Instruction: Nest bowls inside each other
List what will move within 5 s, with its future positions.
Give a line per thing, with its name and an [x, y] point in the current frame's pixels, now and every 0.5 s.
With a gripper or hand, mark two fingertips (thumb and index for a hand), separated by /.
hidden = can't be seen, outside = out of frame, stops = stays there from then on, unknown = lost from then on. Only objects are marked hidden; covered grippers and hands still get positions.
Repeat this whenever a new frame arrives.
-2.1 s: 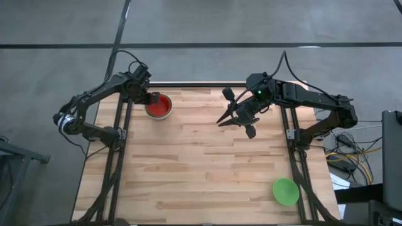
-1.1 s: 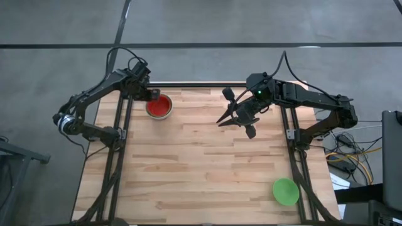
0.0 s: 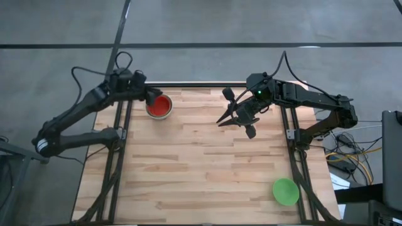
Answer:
robot's left gripper: [159, 89]/[161, 91] [158, 98]/[159, 102] [148, 110]/[147, 114] [146, 114]/[145, 118] stops
robot's right gripper: [218, 126]/[217, 124] [218, 126]/[217, 124] [218, 126]/[217, 124] [218, 126]/[217, 124] [218, 126]/[217, 124] [218, 126]/[217, 124] [218, 126]/[217, 124] [214, 114]/[213, 111] [222, 98]/[223, 97] [247, 102]/[249, 101] [256, 117]/[258, 117]

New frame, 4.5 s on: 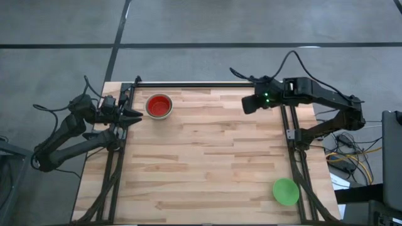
robot's right gripper: [247, 102]/[249, 101] [256, 117]/[258, 117] [264, 139]/[265, 138] [284, 169]/[285, 167] [288, 182]/[289, 180] [285, 190]/[287, 189] [281, 196]/[283, 195] [279, 198]/[281, 197] stops

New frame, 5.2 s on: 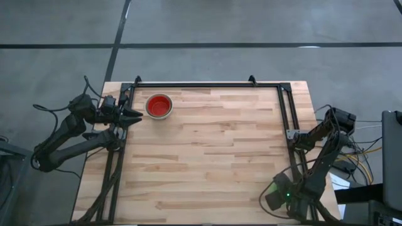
green bowl: [281, 191] [281, 191] [282, 191] [275, 183] [257, 164] [238, 146] [222, 134] [213, 126] [209, 120] [209, 124] [202, 126]
robot's right gripper: [278, 200]/[279, 199] [277, 202]/[278, 201] [277, 202]/[277, 202] [268, 192]/[268, 192] [254, 174]/[254, 174] [239, 156]/[239, 156] [223, 144]/[223, 144] [216, 134]/[216, 134] [214, 132]/[214, 132] [216, 137]/[216, 137] [209, 139]/[209, 139]

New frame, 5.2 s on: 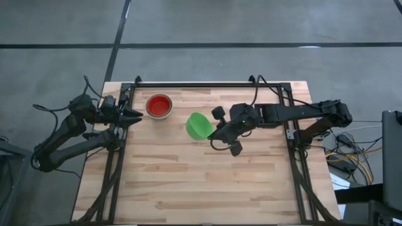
green bowl: [199, 126] [198, 125] [192, 127] [195, 129] [203, 131] [204, 133] [197, 130] [195, 130] [191, 130] [188, 129] [187, 129]
robot's right gripper: [207, 138]/[207, 138] [206, 138]/[206, 137] [201, 139]/[201, 139] [203, 141]/[203, 141] [215, 144]/[215, 144] [215, 143]/[215, 143] [207, 138]/[207, 138] [208, 139]/[208, 139] [202, 140]/[202, 140] [199, 139]/[199, 139] [198, 139]/[198, 139]

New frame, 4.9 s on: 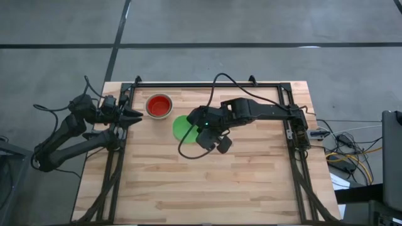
small blue bowl: hidden hidden hidden hidden hidden hidden hidden [151, 35] [155, 46] [160, 60] [163, 72]
robot's left gripper: [146, 114]/[145, 117] [146, 113]/[145, 117] [149, 114]/[148, 117] [153, 116]/[151, 118] [150, 113]/[149, 115] [159, 122]/[158, 124] [161, 111]/[160, 114] [168, 120]/[167, 122] [171, 123]/[170, 125] [177, 118]/[177, 120] [168, 120]/[169, 120]

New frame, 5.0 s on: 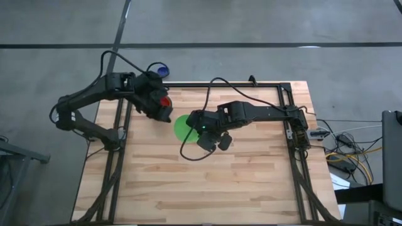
small blue bowl: [163, 72] [161, 72] [161, 72] [161, 72] [161, 72] [161, 72] [161, 72] [161, 72] [161, 72] [137, 38] hidden
human hand: outside outside outside outside outside outside outside outside [147, 46]/[151, 49] [132, 37]/[136, 41] outside
robot's left gripper: [168, 120]/[169, 120] [174, 125]/[174, 125] [168, 122]/[169, 122] [166, 122]/[167, 122] [170, 120]/[170, 121] [175, 126]/[176, 126] [179, 127]/[179, 127] stops

